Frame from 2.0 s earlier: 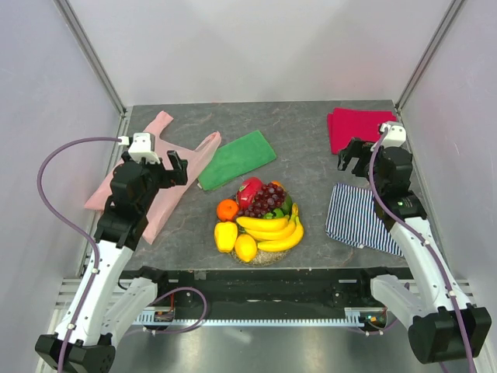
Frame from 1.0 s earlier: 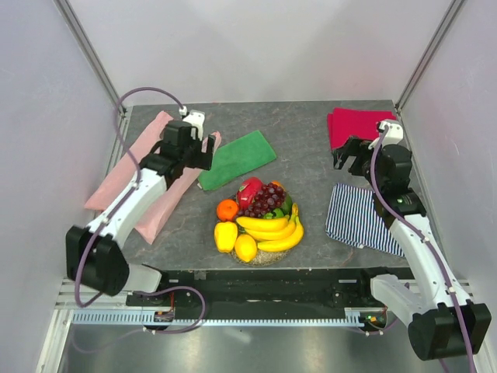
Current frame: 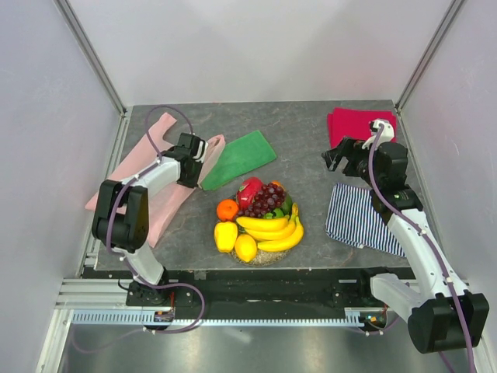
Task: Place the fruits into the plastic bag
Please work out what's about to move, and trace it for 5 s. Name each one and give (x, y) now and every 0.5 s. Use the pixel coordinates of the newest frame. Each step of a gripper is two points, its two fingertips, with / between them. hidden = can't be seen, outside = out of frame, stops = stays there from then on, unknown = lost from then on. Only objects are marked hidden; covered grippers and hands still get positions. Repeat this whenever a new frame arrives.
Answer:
pink plastic bag: (154, 181) (159, 181) (185, 177) (205, 179) (206, 179) (205, 184) (202, 193) (200, 194) (199, 196) (197, 197) (200, 201)
robot's left gripper: (189, 185)/(191, 186) (183, 172)/(183, 172) (198, 177)/(198, 177) (205, 186)/(205, 186) (207, 187)/(207, 187) (209, 189)/(209, 189) (211, 190)/(211, 190) (213, 191)/(213, 191) (217, 194)/(217, 194) (212, 190)/(212, 190) (216, 192)/(216, 192)
robot's right gripper: (323, 153)/(346, 156) (323, 153)/(346, 155) (314, 132)/(333, 134) (268, 140)/(280, 145) (242, 144)/(250, 154) (227, 143)/(233, 154) (225, 151)/(230, 162) (219, 154)/(221, 165) (213, 150)/(213, 150) (217, 146)/(217, 146) (231, 144)/(246, 142)

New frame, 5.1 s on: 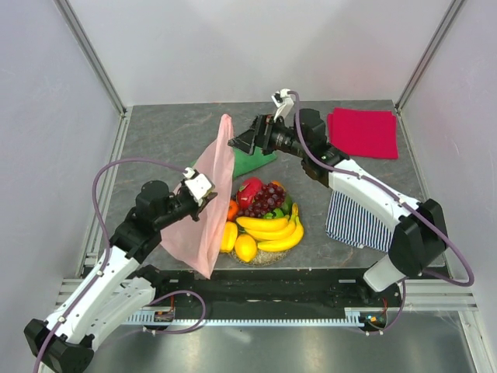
pink plastic bag: (200, 202) (203, 207) (216, 201) (218, 206) (221, 207) (226, 177) (222, 147) (208, 169) (203, 191) stops
robot's left gripper: (217, 193)/(217, 193) (219, 190)/(226, 200) (186, 152)/(210, 162) (213, 165)/(226, 158) (231, 171)/(241, 165) (239, 158)/(239, 158) (203, 137)/(203, 137) (210, 162)/(210, 162) (210, 162)/(210, 162) (200, 159)/(200, 159) (197, 156)/(197, 156)
robot's right gripper: (229, 143)/(245, 140) (226, 160)/(226, 160) (240, 161)/(240, 161) (246, 174)/(246, 174) (247, 176)/(247, 176) (249, 179)/(250, 176) (252, 182)/(265, 157) (242, 168)/(259, 158) (233, 171)/(250, 170) (238, 166)/(257, 167) (232, 157)/(249, 159)

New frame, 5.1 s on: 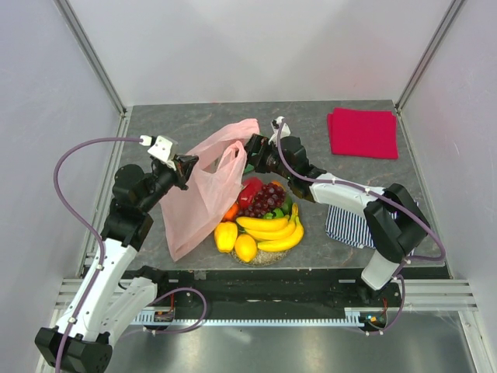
pink plastic bag: (203, 190) (203, 190) (205, 178) (196, 185) (190, 189) (191, 190) stops
bunch of red grapes: (263, 200) (263, 200) (263, 200) (263, 200) (263, 200) (263, 200) (263, 201) (263, 197) (266, 161) (262, 135) (235, 164)
robot's left gripper: (197, 156)/(197, 156) (198, 157)/(198, 157) (178, 151)/(178, 151) (187, 156)/(187, 156) (187, 156)/(187, 156) (187, 156)/(187, 156) (188, 157)/(188, 157) (190, 158)/(190, 158) (192, 159)/(192, 159) (195, 160)/(195, 160) (197, 161)/(197, 161)
robot's right gripper: (230, 157)/(246, 160) (227, 166)/(232, 167) (250, 157)/(251, 157) (261, 155)/(281, 153) (271, 199)/(284, 196) (270, 205)/(283, 202) (265, 202)/(277, 199) (268, 195)/(268, 195) (276, 152)/(276, 152) (268, 122)/(268, 122) (234, 151)/(234, 151)

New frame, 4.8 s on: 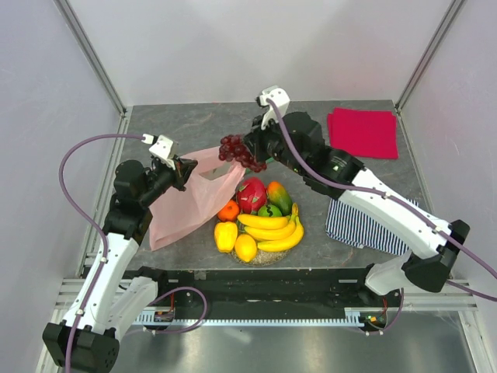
pink plastic bag: (193, 195) (191, 191) (184, 171) (201, 191) (198, 203) (195, 198) (194, 193) stops
bunch of red grapes: (241, 152) (229, 176) (221, 182) (223, 148) (216, 168) (215, 173) hidden hidden hidden hidden hidden
robot's left gripper: (196, 161)/(196, 161) (198, 162)/(198, 162) (210, 170)/(210, 170) (217, 175)/(217, 175) (209, 166)/(209, 166) (207, 165)/(207, 165) (200, 164)/(200, 164) (191, 162)/(191, 162) stops
robot's right gripper: (243, 137)/(243, 137) (228, 165)/(228, 165) (219, 165)/(219, 165) (217, 137)/(217, 137) (206, 161)/(206, 161) (201, 179)/(201, 179) (201, 178)/(214, 174) (251, 150)/(268, 144) (257, 217)/(273, 202) (260, 232)/(270, 213) (261, 230)/(267, 215)

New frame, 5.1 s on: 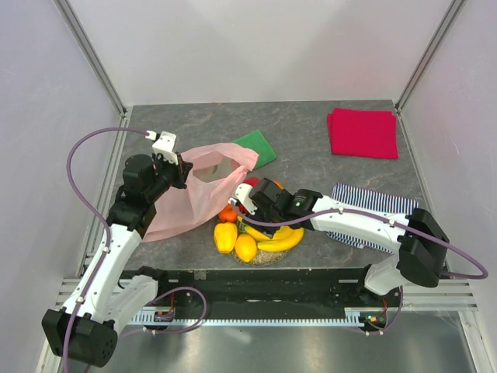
single yellow banana: (262, 222) (261, 219) (257, 216) (251, 188) (222, 160) (212, 161) (217, 175) (217, 180) (214, 163) (203, 179) (191, 190)
robot's right gripper: (261, 230)/(268, 215) (263, 228)/(268, 217) (260, 222)/(264, 211) (261, 196)/(267, 185) (225, 171)/(227, 160) (215, 169)/(217, 159) (226, 186)/(228, 178) (225, 191)/(228, 184) (215, 166)/(219, 161) (201, 186)/(205, 182) (200, 198)/(206, 192)

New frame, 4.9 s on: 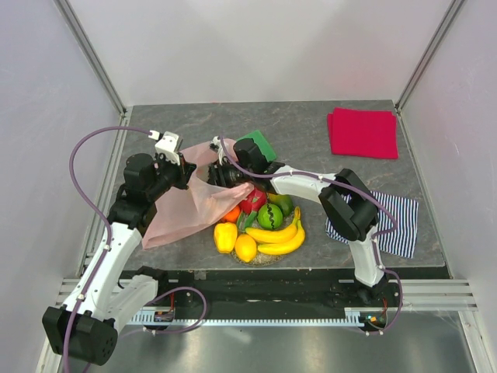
single yellow banana: (193, 187) (181, 204) (178, 208) stops
bunch of yellow bananas: (280, 237) (280, 237) (280, 237) (280, 237) (280, 237) (280, 237) (280, 237) (282, 237) (285, 235) (285, 208) (261, 167)
robot's right gripper: (200, 197)/(206, 193) (201, 198)/(210, 191) (228, 164)/(240, 155) (271, 180)/(288, 172) (292, 205)/(308, 203) (294, 214)/(309, 213) (293, 213)/(306, 212) (296, 213)/(301, 212) (298, 212)/(304, 211) (310, 199)/(315, 199) (286, 123)/(292, 123)

